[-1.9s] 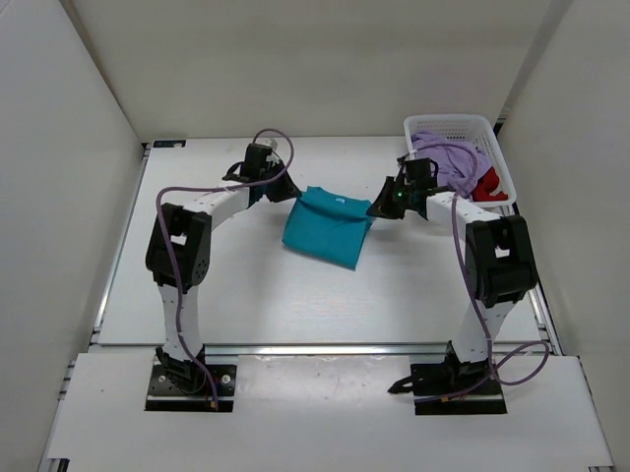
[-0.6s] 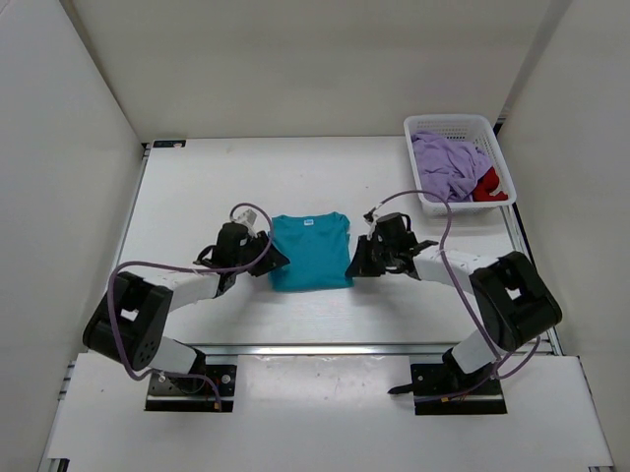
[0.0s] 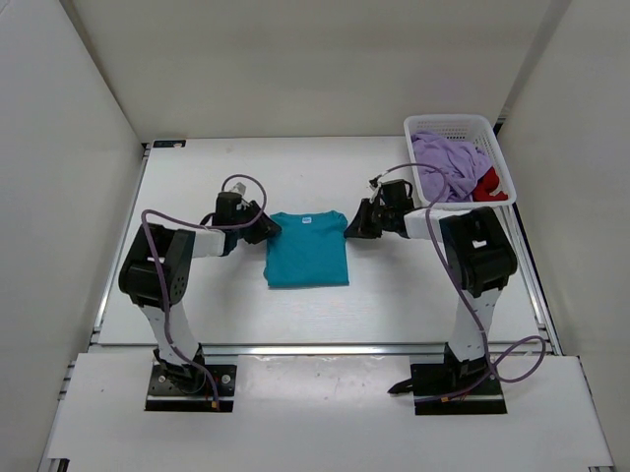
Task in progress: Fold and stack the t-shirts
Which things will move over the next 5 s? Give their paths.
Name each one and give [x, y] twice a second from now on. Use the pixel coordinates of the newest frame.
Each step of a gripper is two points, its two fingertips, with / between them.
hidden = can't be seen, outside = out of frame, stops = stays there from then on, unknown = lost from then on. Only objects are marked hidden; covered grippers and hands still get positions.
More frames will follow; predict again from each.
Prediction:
teal t-shirt: [306, 250] [305, 251] [306, 244] [311, 215] [203, 188] [168, 174] [165, 164] stops
robot's left gripper: [273, 232]/[280, 227] [255, 228]/[269, 218] [269, 253]/[282, 246] [296, 204]/[297, 203] [167, 198]/[171, 180] [170, 194]/[174, 179] [173, 194]/[182, 170] [206, 212]/[212, 203] [327, 255]/[340, 256] [332, 281]/[343, 282] [330, 276]/[340, 277]
robot's right gripper: [344, 234]/[344, 234] [345, 232]/[345, 232] [343, 247]/[348, 249] [353, 256]/[357, 258] [344, 265]/[348, 267] [341, 270]/[344, 271] [339, 268]/[346, 270] [342, 244]/[342, 244] [448, 171]/[454, 174] [446, 172]/[456, 175] [451, 179]/[458, 181]

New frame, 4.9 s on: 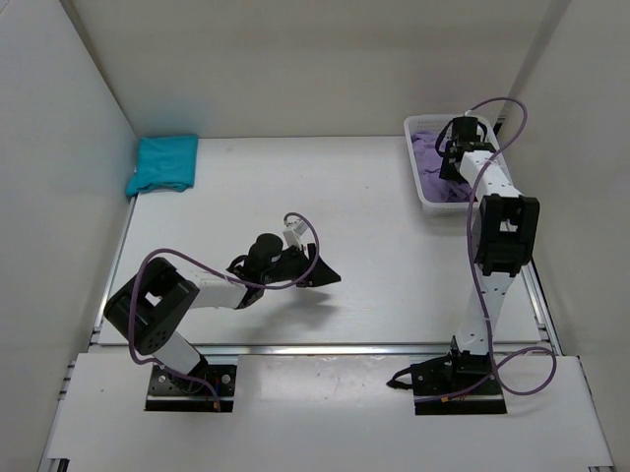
purple t-shirt: [449, 166] [449, 161] [428, 170] [356, 238] [318, 272] [312, 274] [312, 274] [312, 274] [313, 274] [327, 277] [338, 278]
robot's left gripper: [331, 277]/[341, 278] [328, 275]/[338, 274] [302, 257]/[311, 254] [266, 252]/[274, 246] [264, 257]/[273, 252] [230, 214]/[236, 205] [211, 183]/[216, 176] [210, 171]/[213, 166] [201, 171]/[204, 165] [212, 176]/[217, 170] [285, 275]/[301, 271]
robot's right gripper: [451, 177]/[459, 178] [455, 167]/[455, 167] [381, 53]/[381, 53] [399, 74]/[399, 74] [385, 148]/[388, 151] [287, 217]/[287, 217] [219, 270]/[228, 261] [215, 276]/[224, 264] [226, 272]/[226, 272] [308, 232]/[308, 232] [439, 197]/[439, 197]

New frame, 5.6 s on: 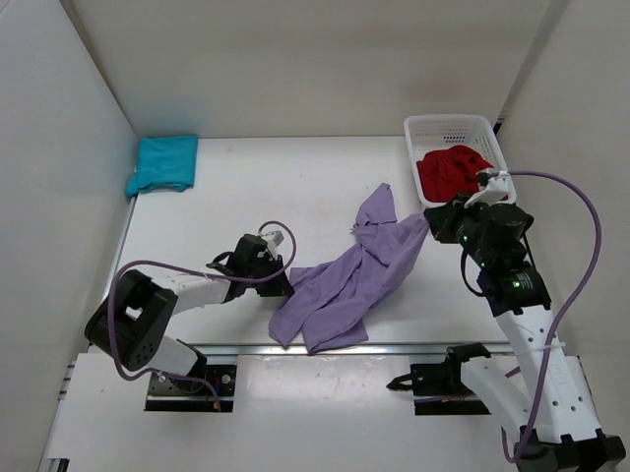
purple t-shirt: [351, 279] [329, 249] [299, 216] [306, 244] [300, 246] [273, 230] [290, 255] [287, 250] [283, 245] [283, 244] [291, 236]
robot's left gripper: [292, 291]/[293, 291] [292, 260]/[292, 260] [228, 143]/[228, 143] [258, 199]/[258, 199] [234, 186]/[234, 186] [232, 167]/[232, 167] [268, 202]/[269, 201] [211, 225]/[225, 213] [190, 267]/[200, 255] [199, 261]/[205, 253] [210, 242]/[210, 242]
robot's right gripper: [425, 210]/[425, 210] [406, 207]/[406, 207] [405, 176]/[405, 176] [410, 227]/[410, 227] [390, 229]/[390, 229] [400, 241]/[400, 241] [402, 241]/[402, 241] [390, 246]/[390, 246] [378, 252]/[378, 252] [376, 252]/[376, 252] [377, 247]/[377, 247]

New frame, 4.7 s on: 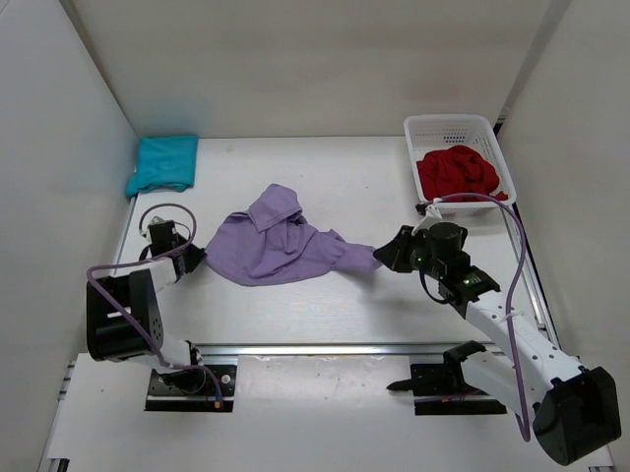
purple t-shirt: [283, 244] [294, 232] [331, 209] [325, 185] [318, 161] [310, 148] [301, 216] [306, 225] [305, 220] [306, 211] [306, 207]
robot's left gripper: [202, 256]/[203, 254] [218, 205]/[218, 205] [145, 96]/[145, 96] [206, 163]/[206, 163] [156, 59]/[156, 59] [174, 158]/[174, 158] [193, 266]/[193, 266] [197, 261]/[197, 261] [194, 244]/[194, 244] [193, 228]/[193, 228] [189, 226]/[191, 222]
robot's right gripper: [375, 253]/[375, 253] [384, 226]/[384, 226] [432, 102]/[432, 102] [413, 109]/[413, 109] [467, 14]/[467, 14] [428, 149]/[428, 149] [413, 275]/[413, 275] [407, 293]/[407, 293] [399, 228]/[399, 228] [397, 193]/[397, 193] [388, 169]/[388, 169]

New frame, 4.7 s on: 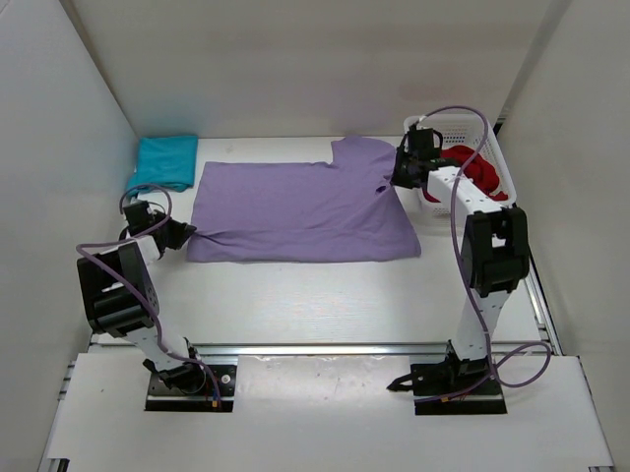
purple t-shirt: [306, 207] [305, 207] [304, 206] [304, 206] [305, 206] [317, 218] [317, 221] [314, 222] [303, 227] [298, 237] [298, 237]
robot's left gripper: [193, 229]/[193, 229] [184, 228]/[192, 214] [192, 260]/[199, 248] [196, 254]/[201, 247] [190, 258]/[190, 258] [191, 284]/[191, 284] [239, 242]/[239, 242] [208, 246]/[208, 246] [190, 267]/[191, 267] [180, 244]/[182, 243] [203, 209]/[207, 206]
robot's right gripper: [393, 180]/[393, 180] [385, 168]/[389, 169] [398, 213]/[399, 214] [409, 243]/[418, 249] [416, 244]/[416, 244] [425, 282]/[426, 284] [384, 255]/[384, 255] [359, 253]/[359, 253] [388, 265]/[388, 265] [392, 278]/[394, 279] [366, 251]/[366, 251]

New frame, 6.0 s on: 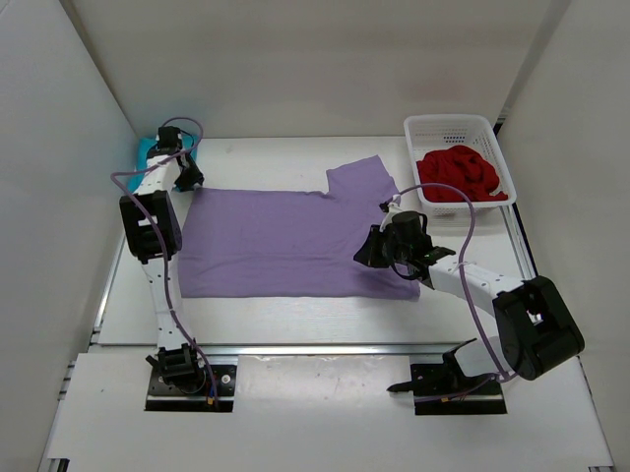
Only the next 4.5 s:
robot's left gripper: [192, 189]/[201, 184] [197, 186]/[198, 186] [200, 193]/[200, 193] [200, 192]/[200, 192] [201, 187]/[201, 187] [200, 185]/[200, 185] [200, 185]/[200, 185] [195, 191]/[195, 191] [187, 197]/[187, 197] [185, 198]/[185, 198]
robot's right gripper: [354, 257]/[354, 257] [353, 247]/[354, 247] [375, 166]/[381, 167] [375, 164]/[386, 165] [370, 160]/[380, 163] [375, 159]/[382, 162] [374, 162]/[374, 162] [373, 151]/[373, 151] [374, 178]/[374, 178] [387, 193]/[387, 193]

